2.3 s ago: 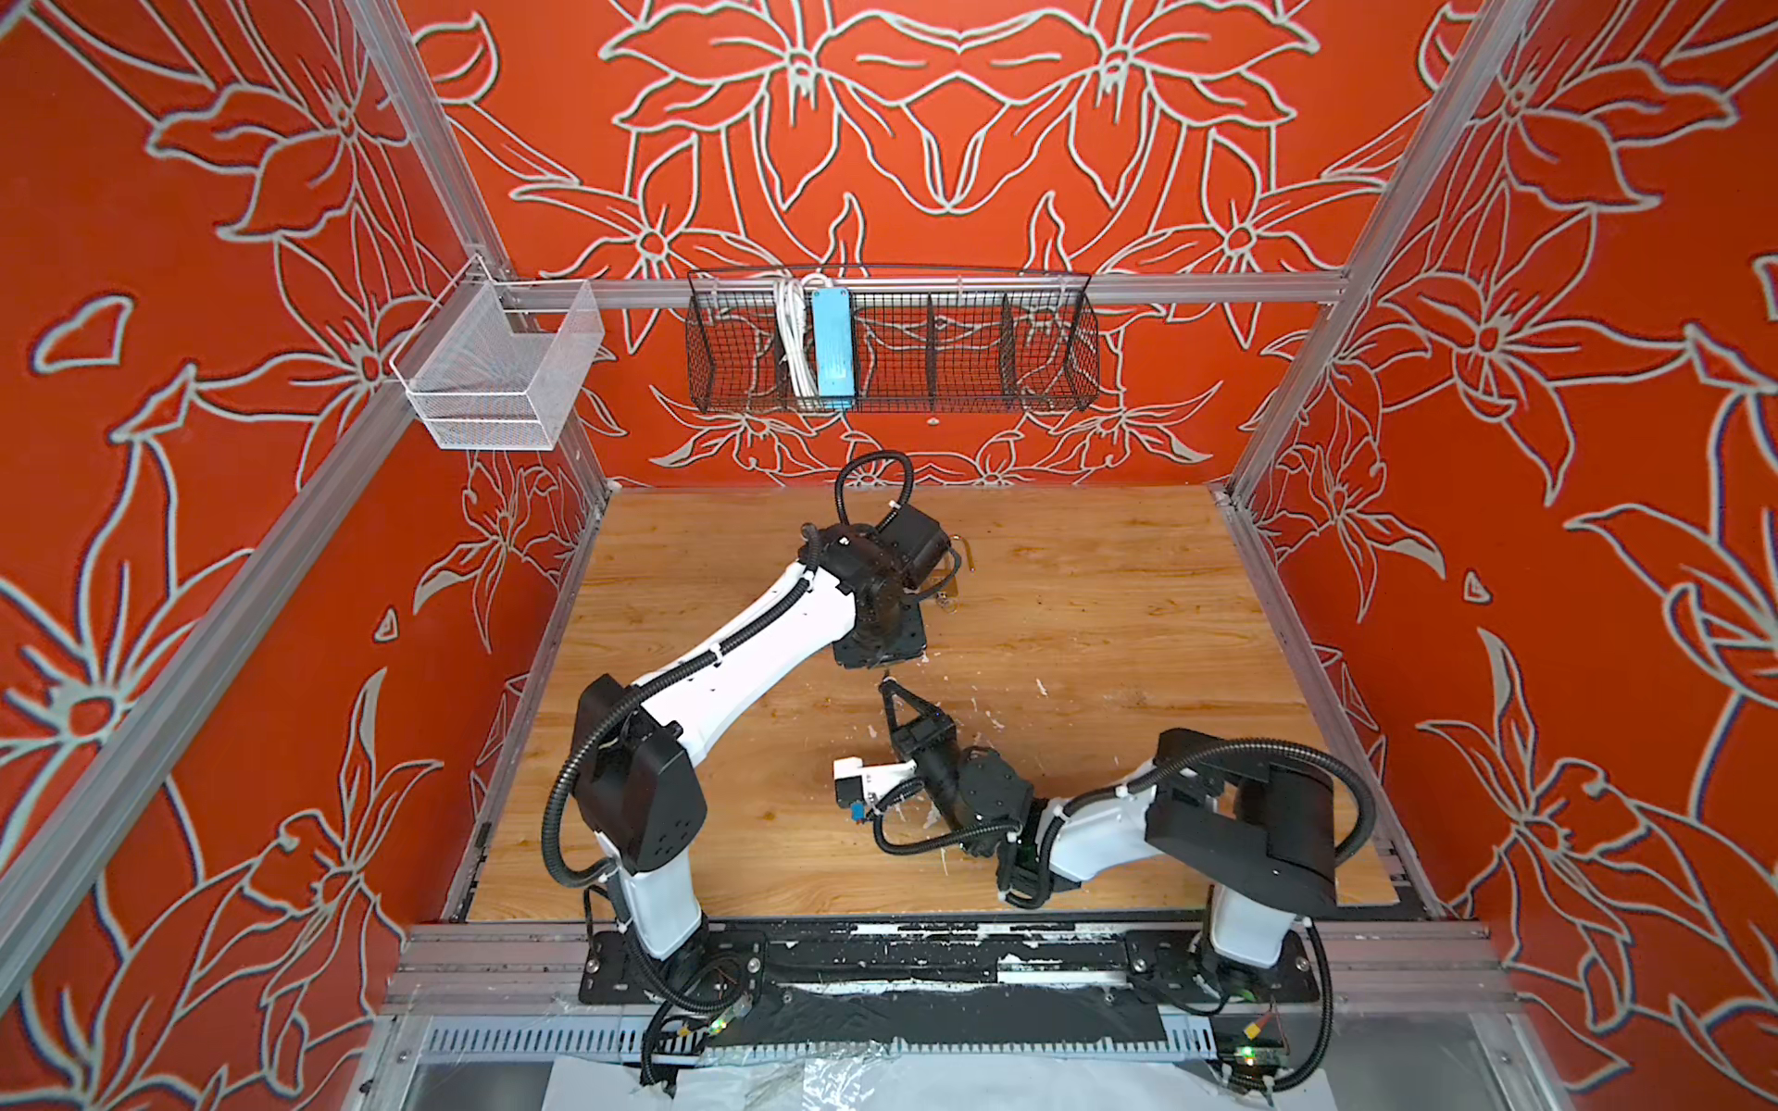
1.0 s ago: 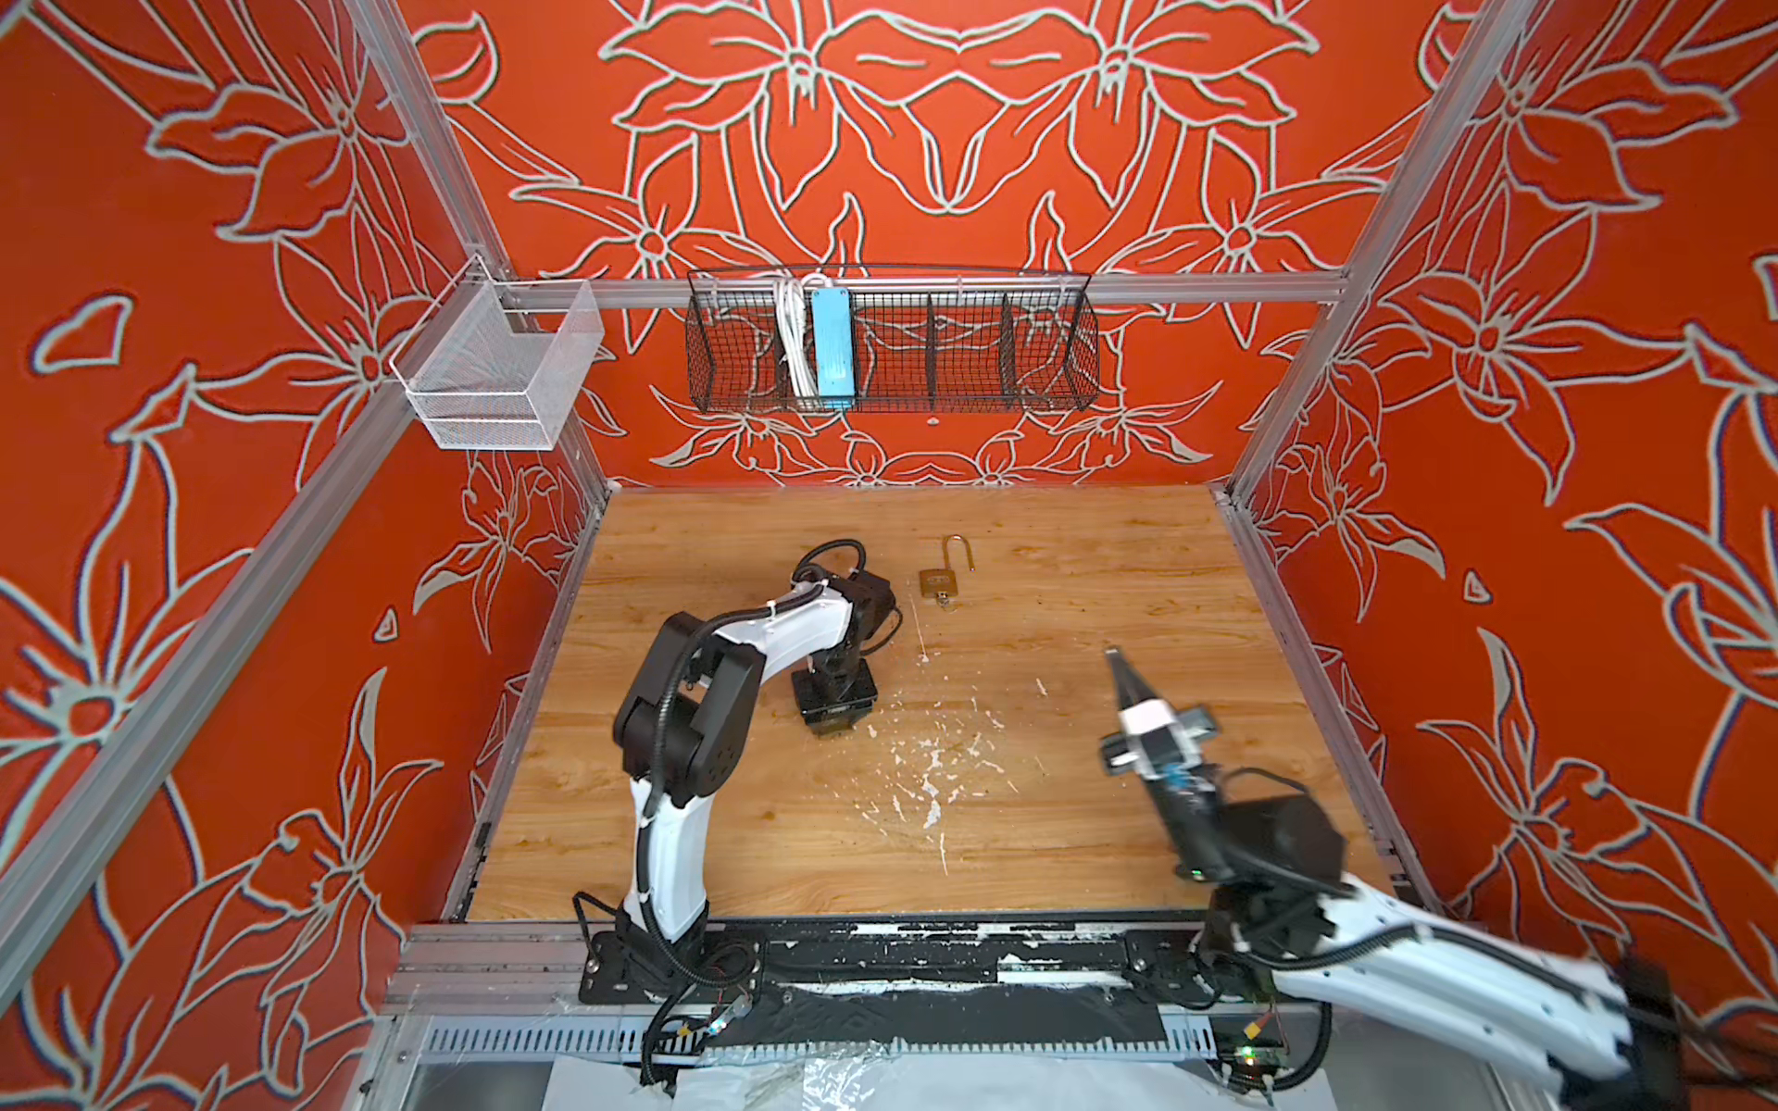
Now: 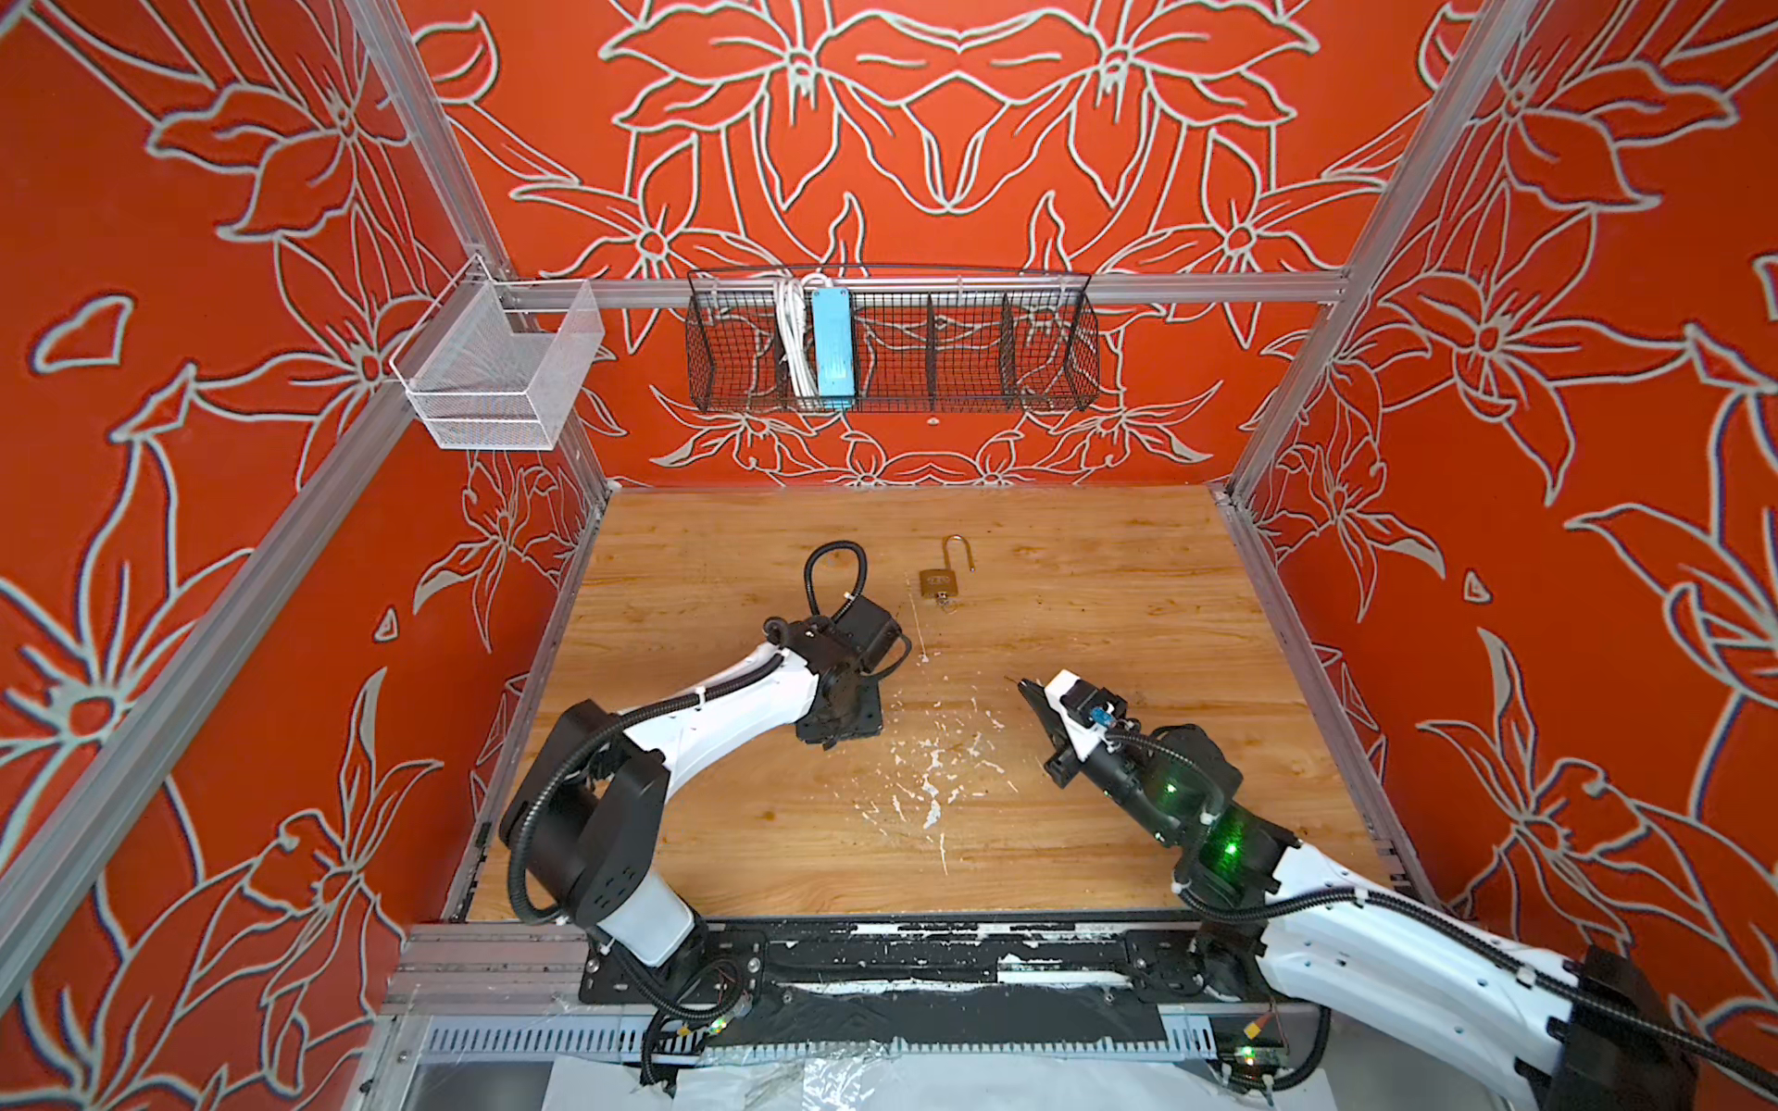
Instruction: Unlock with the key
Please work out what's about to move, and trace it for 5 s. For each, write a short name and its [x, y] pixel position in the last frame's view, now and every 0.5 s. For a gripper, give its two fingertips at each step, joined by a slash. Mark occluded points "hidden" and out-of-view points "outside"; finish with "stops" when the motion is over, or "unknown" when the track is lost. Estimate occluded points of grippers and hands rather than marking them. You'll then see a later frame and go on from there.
robot's left gripper: [830, 726]/[863, 722] [828, 742]/[861, 738] [824, 759]/[861, 752] [829, 692]/[866, 688] [904, 723]/[921, 701] [931, 746]/[943, 713] [962, 728]/[965, 721] [957, 718]/[957, 717] [877, 626]/[877, 625] [885, 662]/[885, 662] [896, 678]/[896, 679]
robot's right gripper: [1020, 685]/[1022, 683] [1024, 682]/[1025, 680] [1023, 683]/[1025, 681] [1017, 693]/[1019, 691] [960, 753]/[960, 751] [957, 747]/[957, 746] [958, 745]/[959, 744] [958, 748]/[961, 740] [958, 761]/[990, 692] [942, 754]/[969, 688] [910, 750]/[913, 724]

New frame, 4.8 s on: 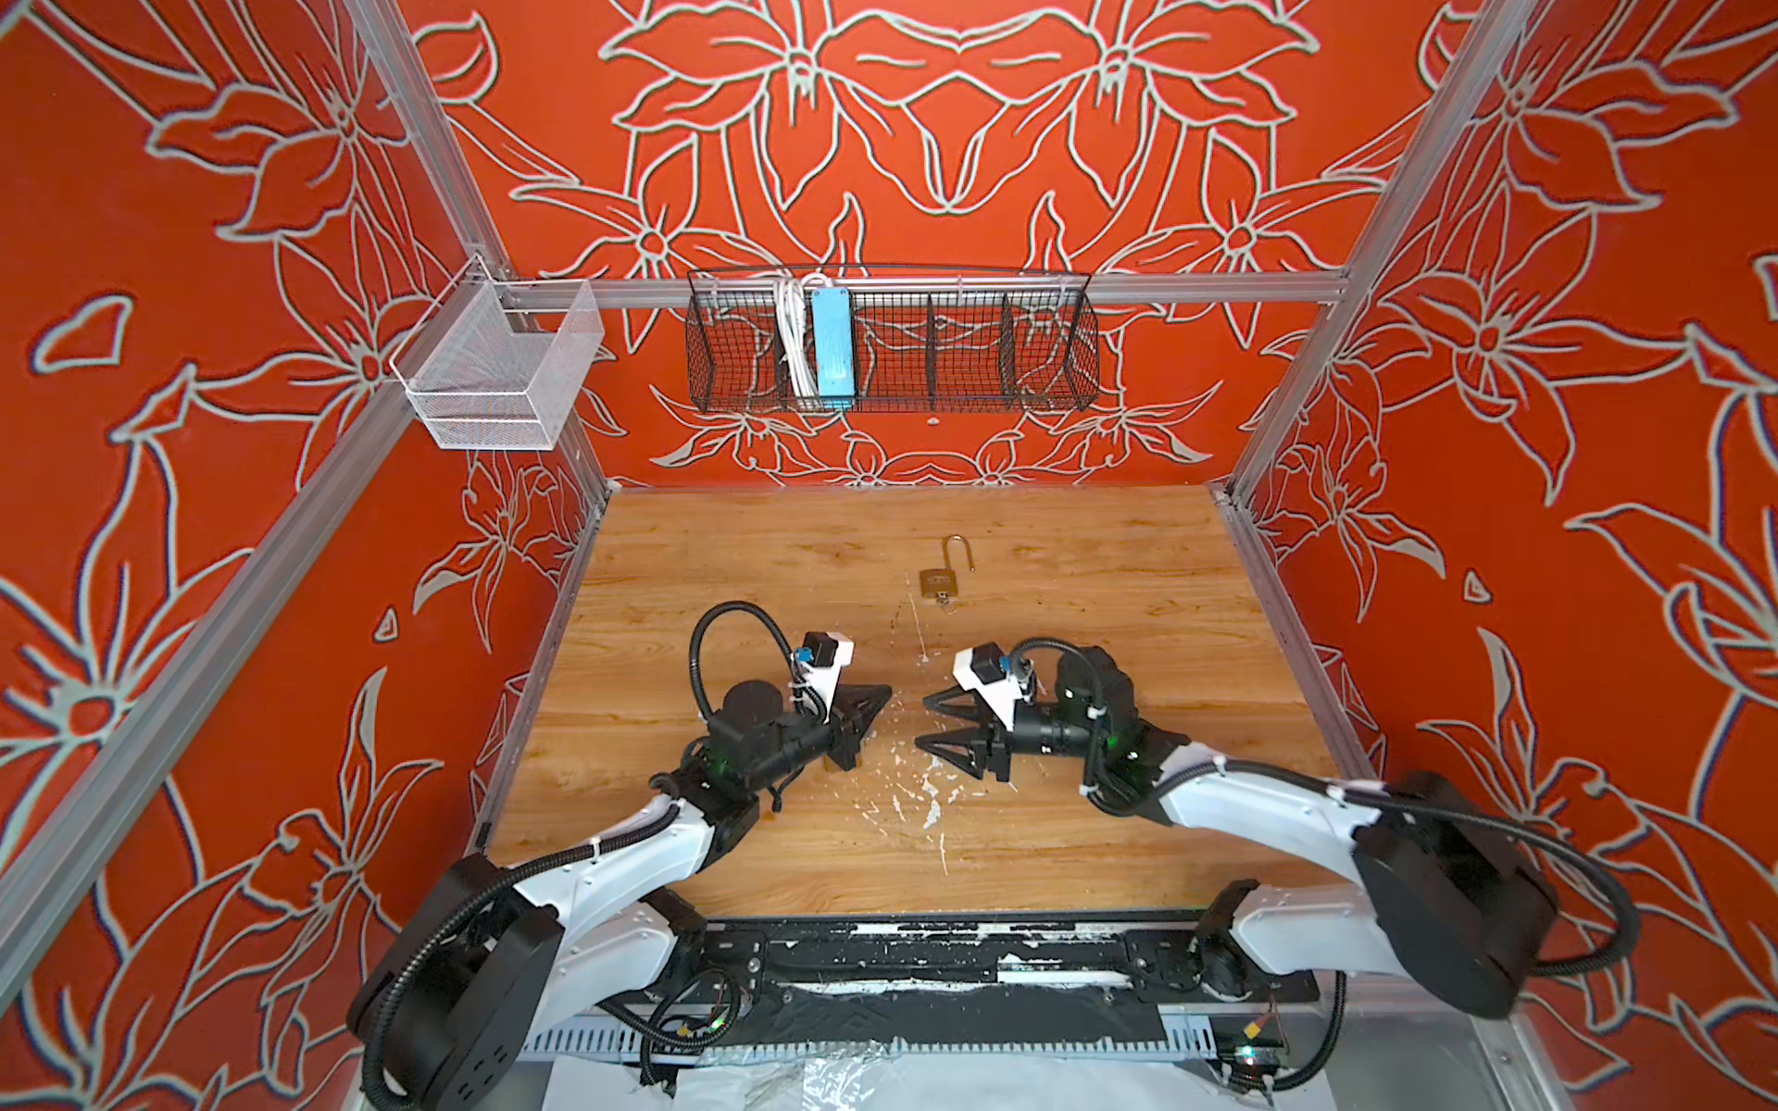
robot's left gripper: [889, 691]/[890, 692] [903, 673]/[904, 674] [915, 679]/[916, 680] [919, 682]/[920, 682] [921, 680]/[922, 681] [924, 684]/[924, 685] [927, 686]/[928, 687] [930, 690]/[931, 691] [930, 689]/[931, 689] [890, 652]/[907, 659] [800, 624]/[859, 606]
robot's right gripper: [918, 742]/[925, 705] [909, 742]/[909, 720] [903, 743]/[903, 724] [901, 744]/[901, 727] [905, 739]/[908, 720] [912, 732]/[918, 708] [906, 747]/[908, 724] [905, 746]/[907, 725] [903, 735]/[903, 734] [915, 719]/[916, 718] [958, 690]/[959, 689]

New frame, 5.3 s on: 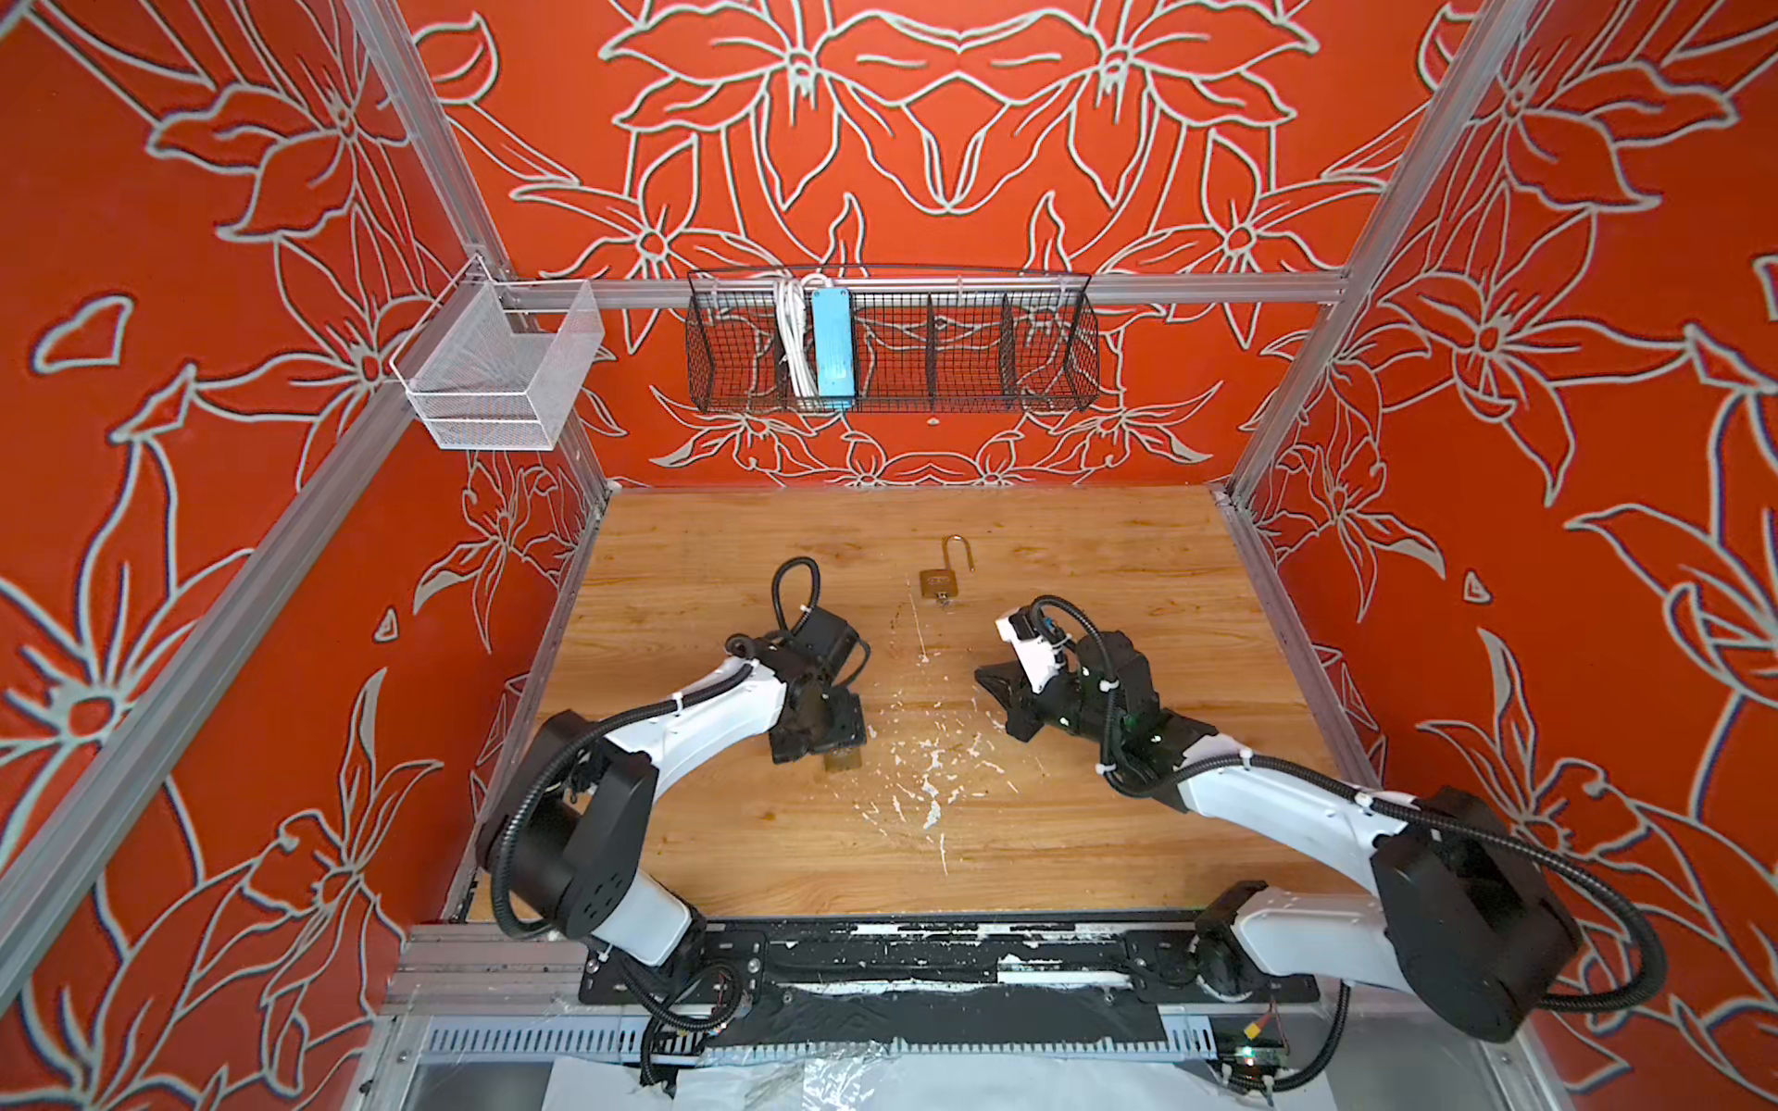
brass padlock: [839, 744] [839, 744] [840, 743] [843, 724] [852, 665] [860, 658] [879, 659] [893, 665] [896, 665] [903, 666] [920, 673]
robot's left gripper: [805, 747]/[856, 736] [818, 758]/[866, 753] [829, 759]/[863, 753] [838, 718]/[867, 711] [845, 689]/[868, 678] [859, 664]/[878, 652] [881, 674]/[901, 665] [889, 675]/[911, 667] [894, 677]/[917, 670] [900, 677]/[923, 670] [916, 683]/[940, 679]
robot's right gripper: [977, 675]/[978, 674] [985, 677]/[985, 676] [985, 676]/[986, 675] [977, 685]/[978, 684] [951, 697]/[952, 696] [911, 714]/[912, 713] [909, 720]/[910, 719] [910, 720]/[911, 719] [915, 715]/[916, 714] [923, 708]/[924, 708] [935, 712]/[936, 712]

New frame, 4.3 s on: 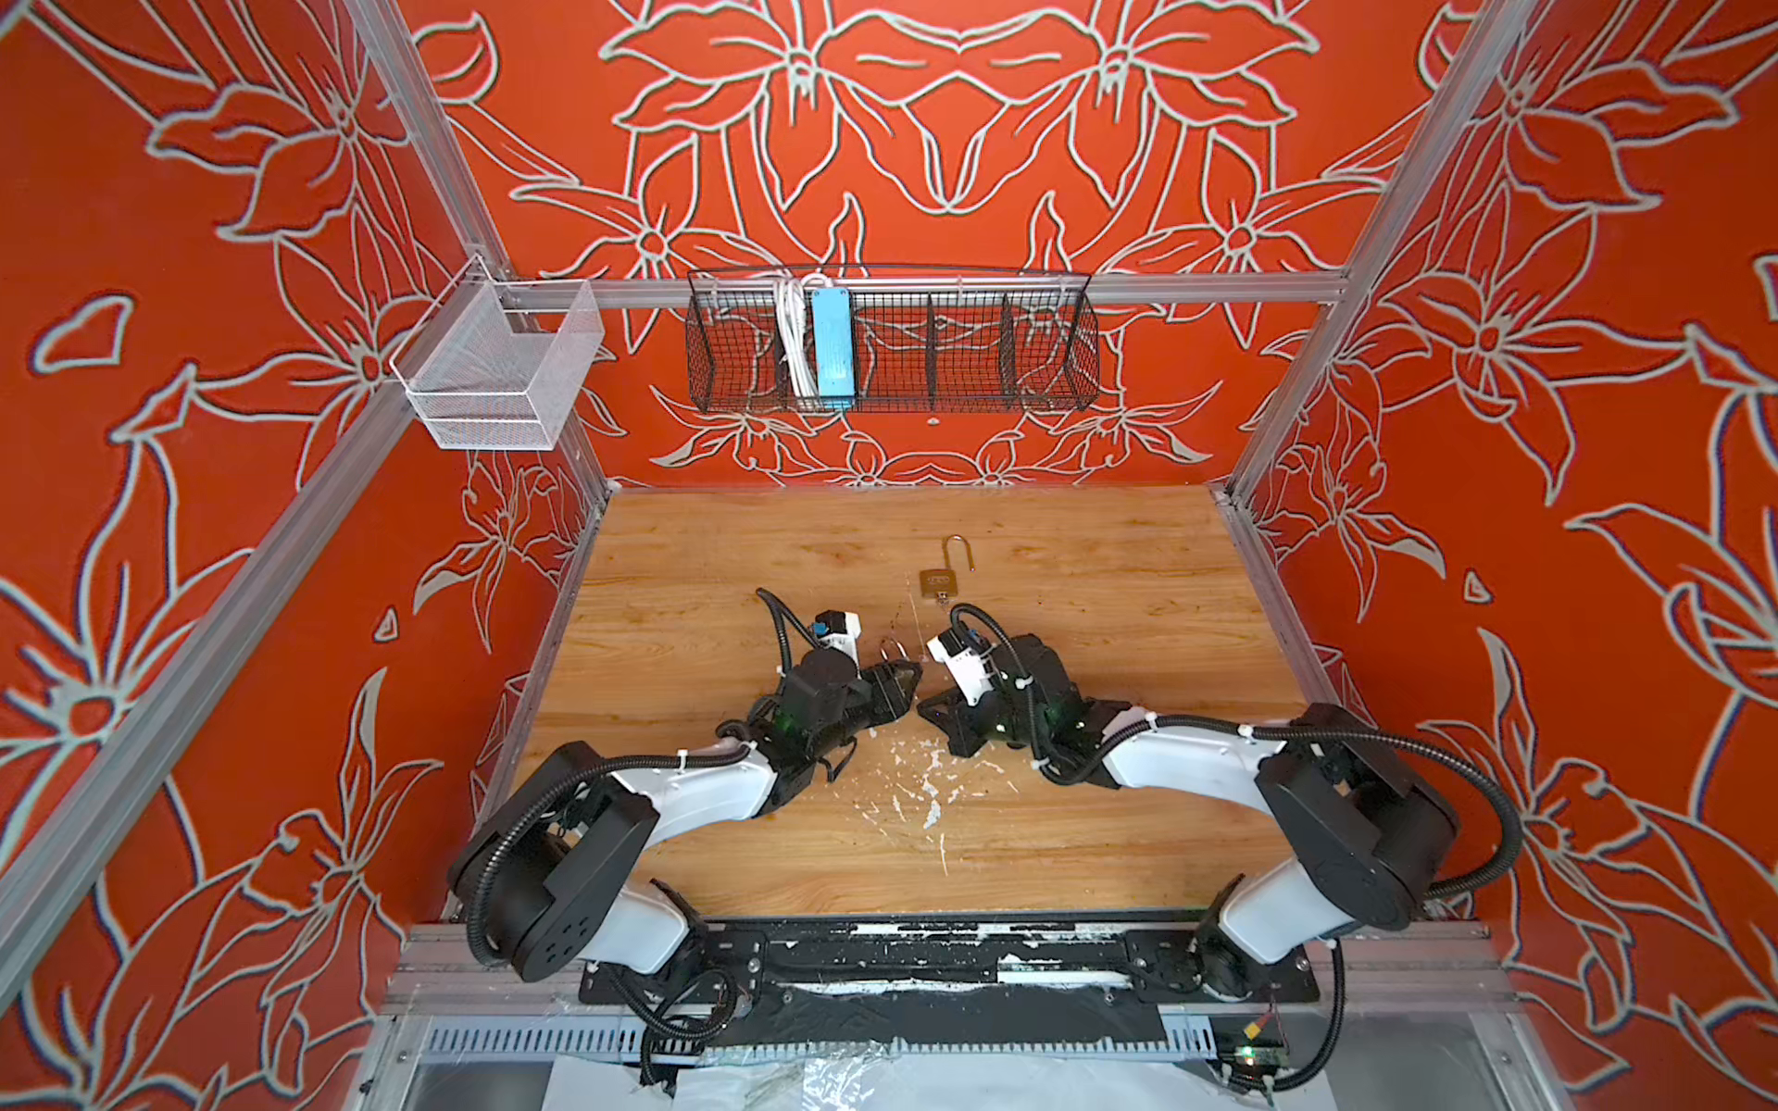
brass padlock: [897, 664] [913, 670] [931, 675] [944, 675] [967, 664] [978, 664] [983, 670] [1000, 666] [1014, 666] [1030, 662] hidden
small key: hidden [931, 708] [945, 712] [961, 714] [981, 703] [992, 703] [997, 709] [1012, 705] [1025, 705] [1039, 703] hidden
robot's left gripper: [896, 676]/[918, 670] [909, 683]/[933, 678] [926, 686]/[950, 683] [941, 682]/[965, 682] [959, 670]/[985, 670] [968, 667]/[996, 668] [969, 677]/[997, 679] [987, 670]/[1015, 673] [997, 676]/[1025, 679] [1016, 673]/[1044, 677] [967, 722]/[995, 727]
robot's right gripper: [919, 709]/[920, 708] [931, 711]/[932, 710] [944, 715]/[945, 714] [959, 711]/[960, 711] [979, 700]/[980, 699] [990, 699]/[991, 699] [991, 710]/[992, 710] [1010, 702]/[1011, 701] [1019, 706]/[1020, 706] [1038, 704]/[1039, 704] [1057, 650]/[1063, 647]

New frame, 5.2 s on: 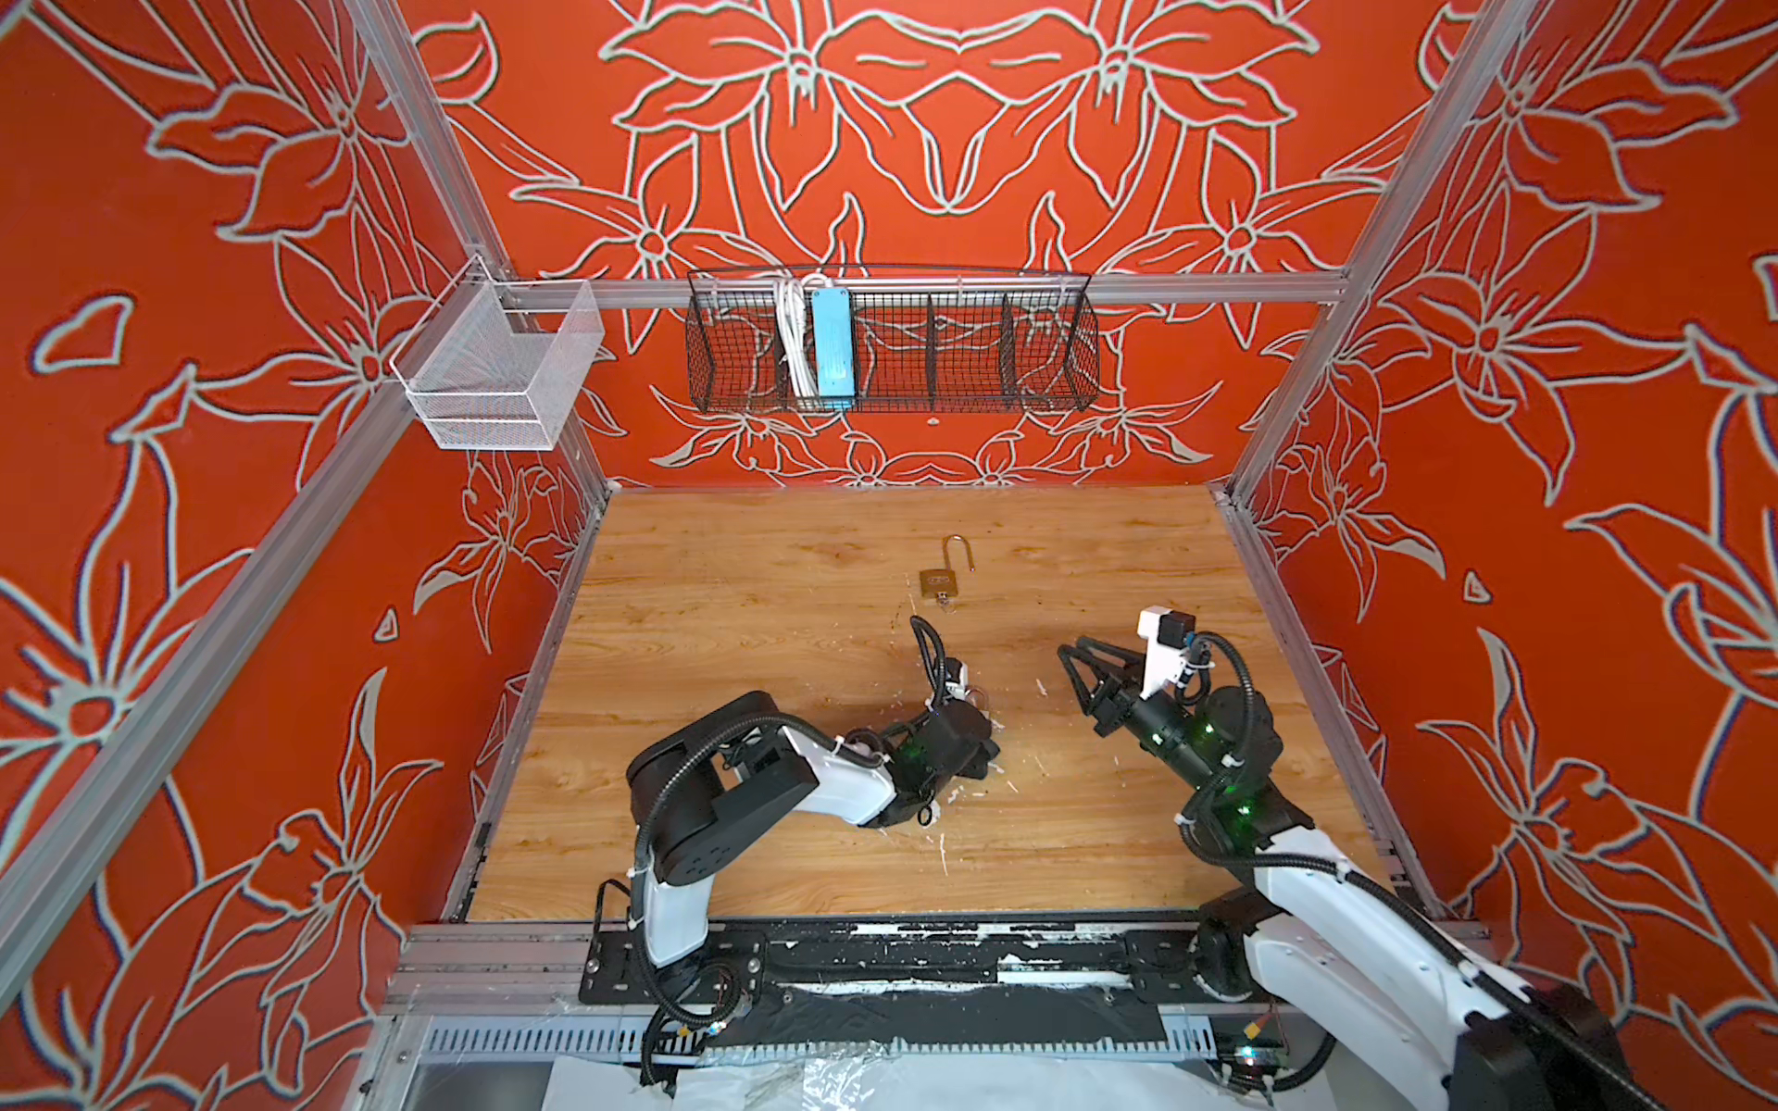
brass padlock: hidden hidden [853, 689] [834, 668] [797, 655] stops
robot's left gripper: [956, 720]/[985, 724] [897, 689]/[921, 677] [845, 700]/[864, 682] [831, 677]/[846, 659] [801, 666]/[808, 646] stops
robot's right gripper: [1063, 648]/[1079, 641] [1026, 667]/[1046, 660] [948, 708]/[963, 693] [929, 716]/[949, 698] [853, 733]/[876, 710] [849, 690]/[865, 678] [832, 699]/[844, 687] [832, 699]/[843, 689] [836, 702]/[846, 692] [826, 704]/[836, 693] [826, 700]/[830, 696]

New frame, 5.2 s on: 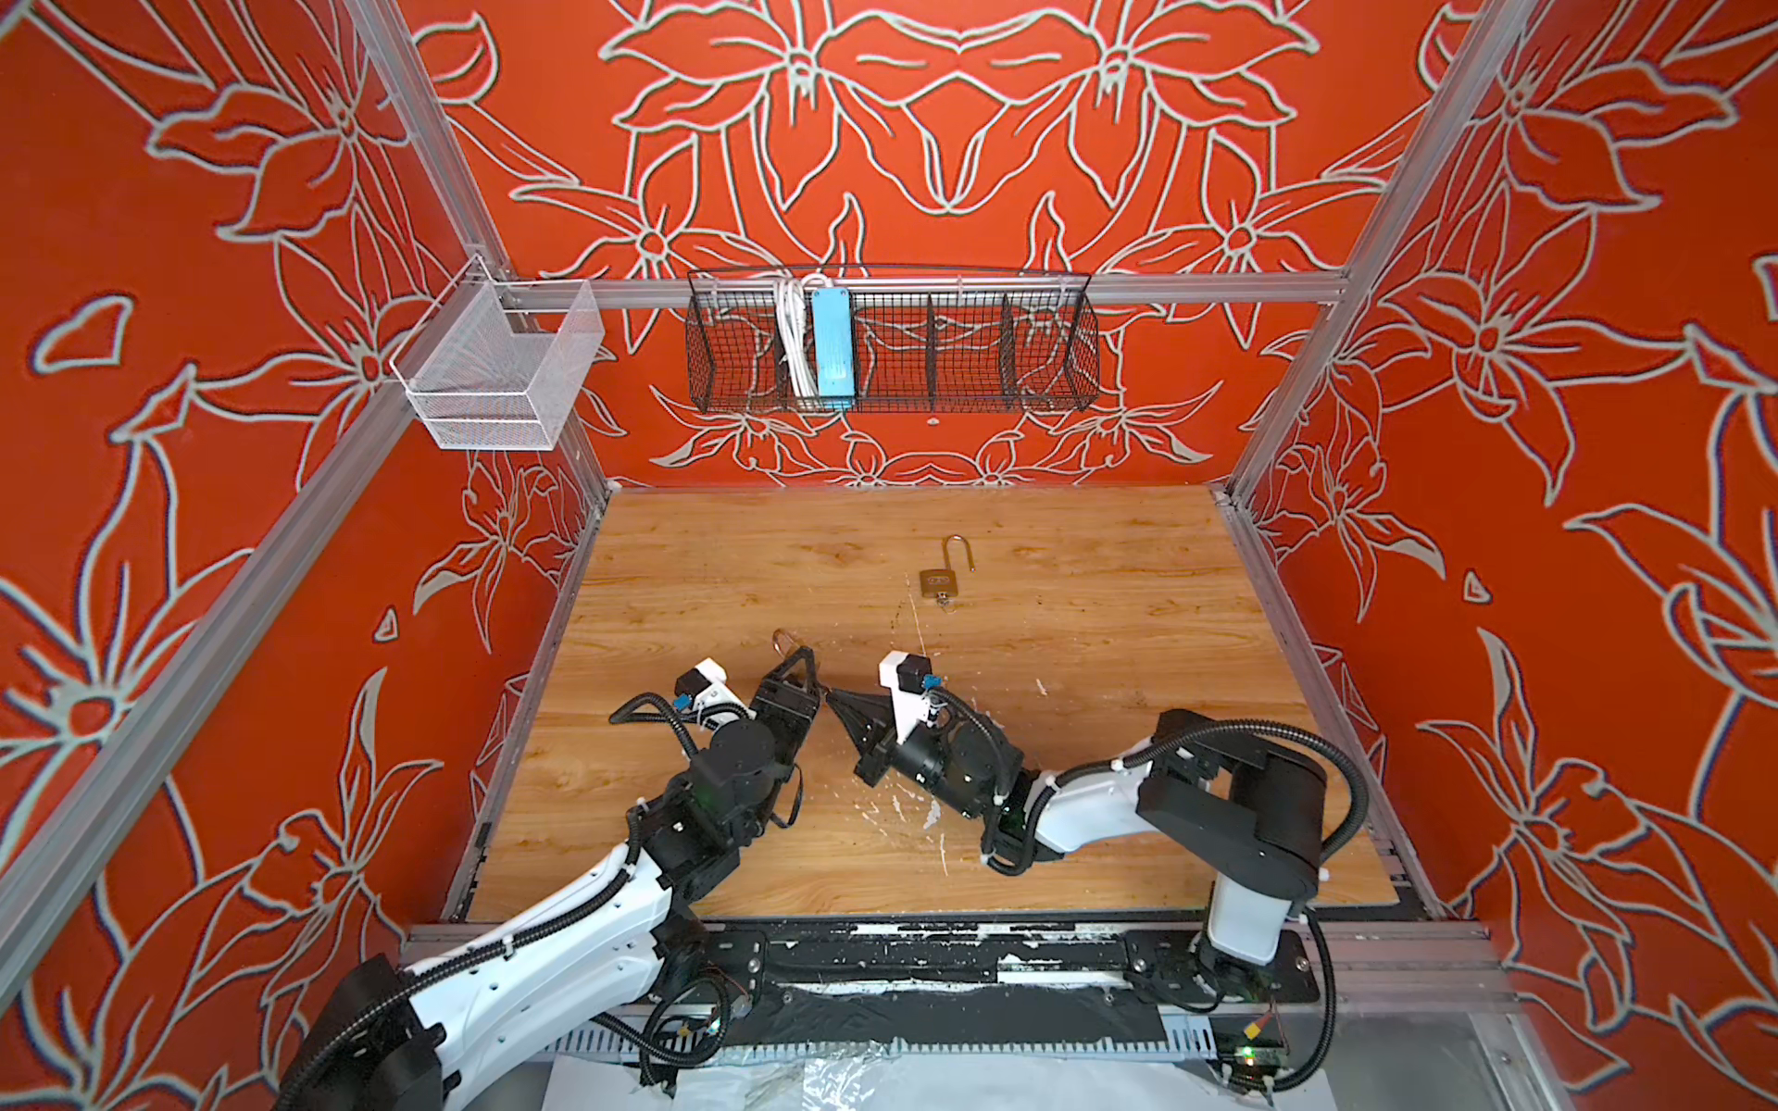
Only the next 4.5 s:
brass padlock: [795, 658] [795, 656] [795, 655] [795, 654] [795, 652] [800, 644] [821, 645] [838, 657] [835, 667] [823, 672]
robot's left gripper: [799, 672]/[808, 652] [799, 669]/[808, 650] [802, 661]/[814, 644] [808, 660]/[819, 643] [801, 667]/[809, 651] [805, 663]/[816, 647] [821, 655]/[838, 643] [838, 676]/[857, 668] [829, 680]/[848, 673] [825, 682]/[843, 676]
robot's right gripper: [827, 699]/[828, 698] [824, 693]/[825, 692] [826, 687]/[827, 686] [826, 682]/[827, 681] [820, 680]/[821, 680] [823, 675]/[824, 674] [839, 675]/[840, 674] [858, 700]/[864, 693] [844, 708]/[851, 699] [833, 711]/[837, 707]

